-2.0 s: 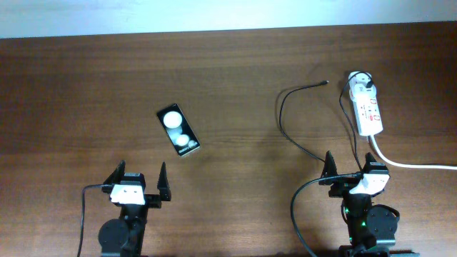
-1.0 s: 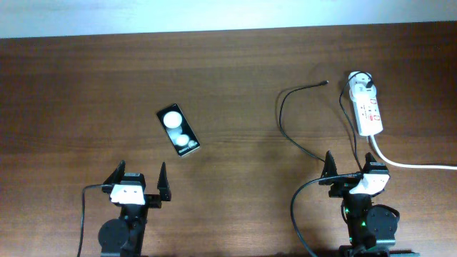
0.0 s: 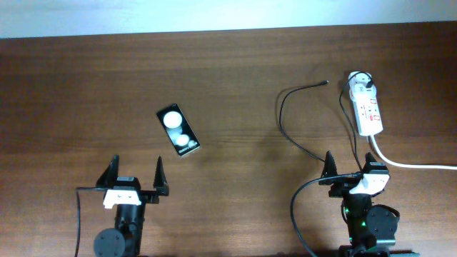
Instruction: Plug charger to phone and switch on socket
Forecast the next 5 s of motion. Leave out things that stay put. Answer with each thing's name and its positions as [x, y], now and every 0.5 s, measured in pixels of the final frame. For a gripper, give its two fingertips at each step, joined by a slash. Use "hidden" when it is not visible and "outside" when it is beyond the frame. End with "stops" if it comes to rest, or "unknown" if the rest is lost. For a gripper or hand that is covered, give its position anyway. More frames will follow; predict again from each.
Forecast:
robot's left gripper: [120, 156]/[159, 158] [95, 150]/[143, 152] [93, 128]/[143, 131] [138, 136]/[176, 146] [163, 135]/[192, 144] [144, 109]/[182, 96] [153, 129]/[184, 116] [162, 132]/[191, 118] [164, 130]/[192, 116] [162, 135]/[190, 122] [167, 135]/[189, 125]

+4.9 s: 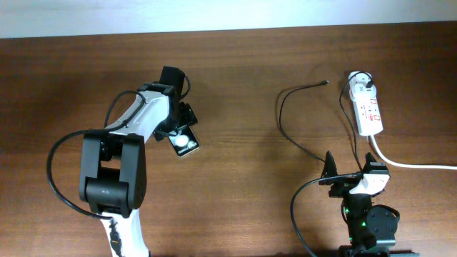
black smartphone: [178, 130] [178, 128] [164, 154] [185, 158] [201, 153] [207, 146] [213, 144] [208, 145] [204, 149] [199, 157] [186, 168]
robot's left gripper: [166, 135]/[189, 124] [166, 129]/[188, 118] [145, 153]/[172, 142] [176, 160]/[199, 150] [191, 156]/[212, 144] [198, 147]/[217, 134] [204, 145]/[222, 132] [202, 147]/[223, 130] [145, 145]/[169, 132] [158, 189]/[175, 179] [163, 185]/[166, 161]
robot's right gripper: [329, 153]/[367, 154] [329, 153]/[367, 154] [329, 153]/[367, 154] [329, 153]/[367, 154] [287, 184]/[293, 179] [280, 146]/[293, 148] [205, 155]/[222, 154] [211, 150]/[215, 150] [212, 153]/[213, 153] [208, 162]/[208, 162] [197, 171]/[197, 171]

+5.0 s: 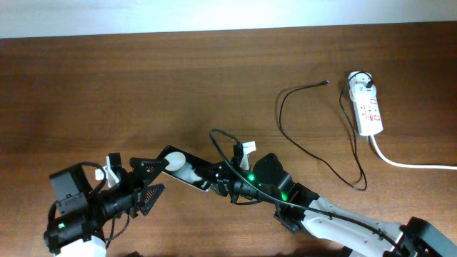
black smartphone: [186, 168] [184, 169] [180, 170] [177, 172] [187, 164] [202, 154] [204, 149] [197, 152] [193, 153] [201, 139] [195, 135]
black charging cable: [317, 157] [317, 157] [317, 157] [317, 157] [317, 157] [317, 157] [318, 160] [322, 172] [325, 179] [325, 185] [322, 192]
robot's left gripper: [163, 185]/[166, 162] [173, 177]/[179, 157] [179, 171]/[181, 156] [180, 163]/[180, 163] [184, 159]/[184, 159] [210, 147]/[210, 147] [205, 144]/[205, 144] [194, 153]/[194, 153] [195, 151]/[195, 151] [208, 133]/[208, 133] [199, 128]/[199, 128]
robot's right gripper: [197, 171]/[197, 172] [196, 172]/[196, 172] [188, 177]/[188, 178] [188, 171]/[188, 176] [233, 163]/[254, 183] [290, 93]/[311, 111] [293, 82]/[297, 84] [234, 140]/[264, 134] [250, 136]/[250, 136] [226, 171]/[226, 171] [222, 188]/[222, 188]

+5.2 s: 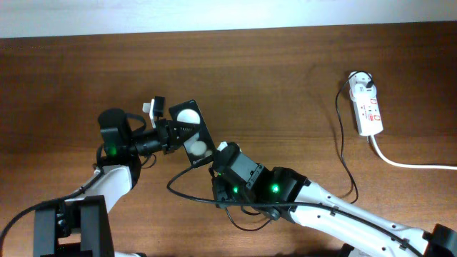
black smartphone: [193, 133] [192, 135] [191, 135] [189, 135] [199, 142] [227, 139] [234, 149] stops
black charging cable: [321, 194] [320, 194] [319, 195] [317, 195] [321, 202] [325, 205] stops
robot's left gripper: [199, 129]/[199, 129] [199, 131]/[199, 131] [200, 133]/[200, 133] [198, 132]/[198, 132] [204, 138]/[204, 138] [236, 139]/[236, 139] [240, 145]/[240, 145] [233, 149]/[236, 148] [218, 146]/[234, 142] [153, 133]/[190, 127] [111, 185]/[154, 177]
robot's right gripper: [216, 188]/[216, 187] [212, 186]/[212, 186] [206, 182]/[212, 180] [205, 178]/[205, 178] [232, 189]/[244, 183] [274, 215]/[309, 196] stops

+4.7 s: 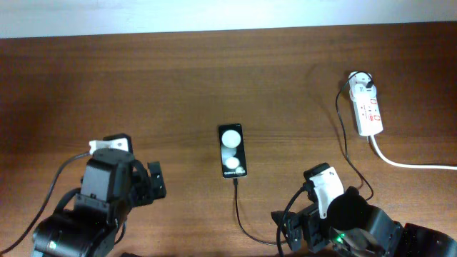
robot's left gripper: [115, 172]/[158, 164] [85, 206]/[130, 193] [62, 248]/[106, 229] outside/[106, 256] outside stops
robot's right gripper: [274, 215]/[309, 196] [269, 208]/[303, 188] [258, 156]/[295, 162] [314, 140]/[347, 159] [392, 107]/[392, 107] [385, 103]/[385, 103] [379, 97]/[379, 98] [375, 98]/[375, 98] [379, 100]/[379, 100] [393, 87]/[393, 87] [386, 57]/[386, 57]

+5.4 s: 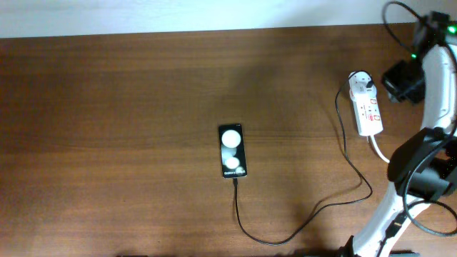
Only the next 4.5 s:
robot's left gripper: outside outside outside outside outside outside [90, 173]/[122, 157] [106, 168]/[142, 158] stops
robot's right gripper: [394, 100]/[394, 100] [378, 96]/[378, 96] [371, 103]/[371, 103] [375, 97]/[375, 97] [378, 117]/[378, 117] [369, 115]/[370, 115] [388, 186]/[388, 186] [369, 188]/[415, 204] [371, 187]/[417, 204] [394, 177]/[432, 196]

